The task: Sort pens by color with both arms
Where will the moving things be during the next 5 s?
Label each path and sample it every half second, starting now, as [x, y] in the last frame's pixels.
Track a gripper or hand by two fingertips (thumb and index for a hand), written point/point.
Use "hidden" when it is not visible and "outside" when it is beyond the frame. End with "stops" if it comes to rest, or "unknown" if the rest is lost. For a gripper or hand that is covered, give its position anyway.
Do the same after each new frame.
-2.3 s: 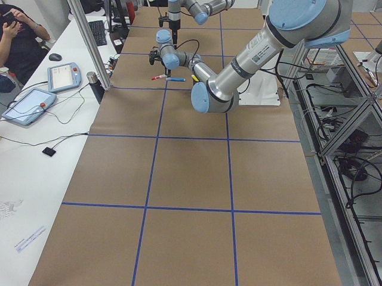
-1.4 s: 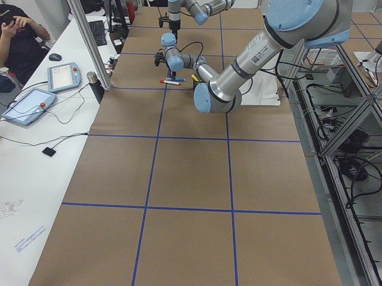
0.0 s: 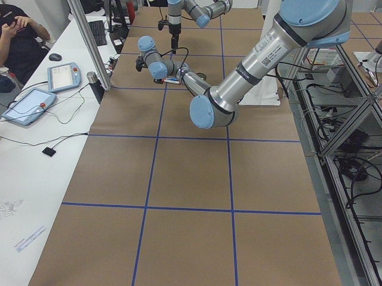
hand on the left: [5, 24]/[14, 22] [5, 24]/[14, 22] [4, 24]/[14, 22] [4, 24]/[13, 21] [4, 23]/[13, 21] [4, 23]/[13, 21] [6, 23]/[14, 21] [6, 22]/[13, 23] [5, 20]/[10, 23] [3, 17]/[5, 19] [1, 18]/[3, 20]
robot's left gripper: [162, 84]/[163, 78] [159, 92]/[160, 84] [155, 92]/[156, 85] [151, 97]/[152, 90] [149, 104]/[151, 94] [145, 111]/[149, 97] [144, 113]/[149, 98] [142, 114]/[147, 99] stops
robot's right gripper: [174, 54]/[176, 49] [177, 60]/[181, 55] [178, 64]/[186, 60] [181, 67]/[192, 64] [188, 67]/[200, 64] [194, 71]/[206, 68] [196, 73]/[209, 72] [193, 76]/[205, 76] stops

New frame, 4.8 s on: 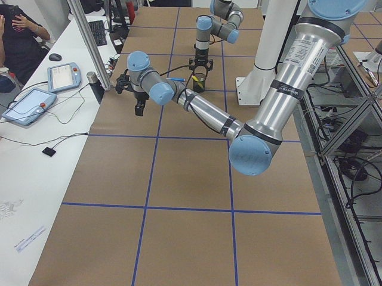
green highlighter: [200, 83] [200, 83] [200, 83] [200, 83] [200, 83] [200, 83] [200, 83] [200, 82] [200, 76] [200, 70] [197, 66]
hand on the left: [1, 16]/[3, 17] [1, 21]/[3, 23] [1, 24]/[4, 26] [2, 26]/[5, 28] [2, 25]/[6, 24] [3, 22]/[7, 18] stops
robot's right gripper: [194, 76]/[206, 77] [195, 78]/[206, 79] [197, 79]/[207, 80] [198, 80]/[208, 80] [199, 80]/[207, 80] [199, 80]/[206, 81] [201, 81]/[205, 81] [202, 80]/[204, 80] [201, 75]/[204, 75] [201, 67]/[204, 67] [201, 60]/[204, 60]

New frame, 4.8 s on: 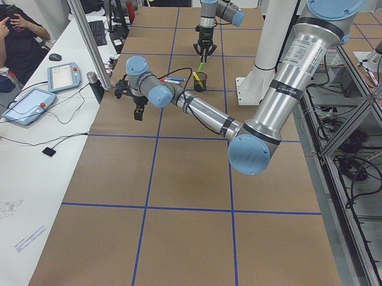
green highlighter: [201, 67] [192, 65] [184, 64] [178, 63] hidden hidden hidden hidden hidden [168, 83] [168, 83]
robot's left gripper: [140, 120]/[145, 105] [142, 121]/[146, 107] [147, 118]/[150, 103] [157, 112]/[158, 98] [161, 114]/[162, 100] [162, 115]/[163, 101] [162, 116]/[163, 101] [162, 115]/[163, 101] [163, 108]/[164, 94] [169, 93]/[170, 79] [176, 84]/[177, 71]
robot's right gripper: [202, 63]/[205, 63] [199, 58]/[201, 58] [192, 57]/[194, 57] [183, 62]/[184, 61] [174, 69]/[175, 67] [170, 75]/[171, 73] [170, 76]/[171, 74] [169, 76]/[171, 70] [168, 69]/[170, 62] [167, 60]/[170, 52] [166, 51]/[167, 44]

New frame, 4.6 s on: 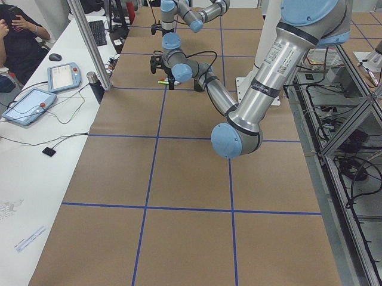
hand on the left: [2, 21]/[5, 20] [4, 22]/[8, 22] [6, 22]/[11, 23] [7, 22]/[14, 24] stops
robot's left gripper: [171, 90]/[171, 76] [178, 82]/[179, 70] [188, 77]/[190, 65] [195, 75]/[197, 64] [193, 71]/[195, 61] [191, 71]/[193, 63] [190, 74]/[193, 66] [193, 76]/[196, 70] stops
robot's right gripper: [167, 57]/[169, 50] [165, 49]/[167, 42] [165, 46]/[166, 39] [165, 45]/[166, 38] [162, 39]/[164, 33] stops

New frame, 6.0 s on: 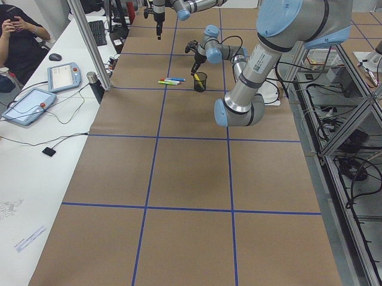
yellow highlighter: [199, 80] [199, 80] [199, 80] [198, 73] [195, 66] [180, 60] [168, 69] [163, 76] [168, 79] [172, 82] [173, 85]
robot's left gripper: [192, 76]/[194, 73] [192, 75]/[193, 73] [192, 75]/[193, 73] [193, 70]/[194, 68] [189, 60]/[190, 58] [172, 54]/[172, 53] [157, 62]/[158, 61] [153, 73]/[154, 71] [160, 78]/[160, 76] [166, 79]/[166, 77] [166, 79]/[167, 77]

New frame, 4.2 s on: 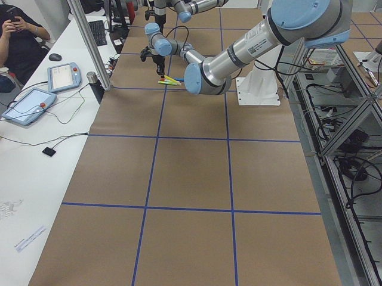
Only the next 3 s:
hand on the left: [8, 21]/[16, 23] [9, 22]/[16, 24] [9, 22]/[17, 24] [10, 24]/[16, 26] [16, 28]/[22, 31] [28, 35]/[33, 38] [40, 42]/[45, 46]
hand on the right: [18, 17]/[11, 23] [19, 18]/[12, 23] [21, 18]/[15, 24] [37, 25]/[39, 26] [49, 29]/[56, 28] [56, 31]/[65, 29] [64, 33]/[73, 30]
robot's left gripper: [163, 78]/[163, 77] [167, 79]/[167, 78] [165, 80]/[166, 76] [156, 80]/[158, 72] [142, 97]/[145, 85] [134, 124]/[141, 110] [138, 157]/[146, 141]
robot's right gripper: [160, 42]/[162, 36] [160, 42]/[162, 36] [160, 42]/[162, 36] [160, 42]/[161, 36] [159, 40]/[160, 34] [155, 31]/[156, 25] [156, 25]/[156, 19]

